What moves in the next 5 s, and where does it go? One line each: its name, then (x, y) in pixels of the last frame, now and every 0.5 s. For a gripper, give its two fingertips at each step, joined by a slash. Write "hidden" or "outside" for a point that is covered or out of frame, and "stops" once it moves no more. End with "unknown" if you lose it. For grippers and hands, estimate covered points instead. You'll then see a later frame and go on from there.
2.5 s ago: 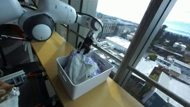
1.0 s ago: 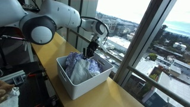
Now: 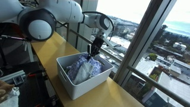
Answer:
purple checkered cloth: (85, 67) (84, 67) (84, 67) (84, 67) (84, 67) (84, 67) (84, 67) (85, 64) (86, 61) (87, 60) (85, 58)
white towel: (83, 73) (82, 74) (81, 74) (81, 74) (81, 74) (81, 74) (81, 74) (81, 75) stops
gripper: (89, 60)/(88, 60) (91, 56)/(85, 53) (98, 52)/(90, 50) (93, 59)/(85, 57) (90, 62)/(83, 60) (88, 67)/(84, 65) (87, 63)/(86, 63) (89, 51)/(89, 51) (95, 45)/(95, 44) (97, 42)/(96, 42) (94, 39)/(93, 38)

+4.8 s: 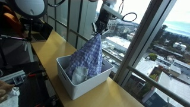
purple checkered cloth: (87, 59) (83, 59) (81, 61) (81, 64) (80, 67) (79, 69) (77, 69) (77, 67) stops
gripper: (97, 40)/(96, 39) (87, 39)/(87, 39) (81, 44)/(80, 43) (79, 51)/(79, 50) (75, 61)/(74, 61) (68, 68)/(67, 68) (67, 69)/(64, 67) (87, 55)/(79, 51) (102, 43)/(93, 42) (97, 48)/(89, 49) (99, 48)/(92, 49)

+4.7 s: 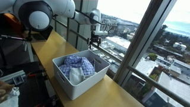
white towel: (78, 76) (78, 76) (77, 76) (75, 76) (73, 75) stops
gripper: (98, 48)/(91, 49) (99, 50)/(92, 50) (100, 56)/(93, 56) (100, 58)/(97, 59) (99, 59)/(98, 59) (100, 58)/(98, 58) (102, 56)/(96, 57) (100, 56)/(98, 56) (99, 56)/(98, 56) (100, 53)/(100, 53) (104, 42)/(104, 42)

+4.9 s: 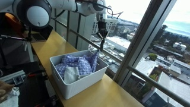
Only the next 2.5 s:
gripper: (104, 43)/(104, 43) (103, 38)/(103, 38) (88, 38)/(88, 38) (81, 45)/(81, 45) (82, 52)/(80, 51) (83, 52)/(79, 50)

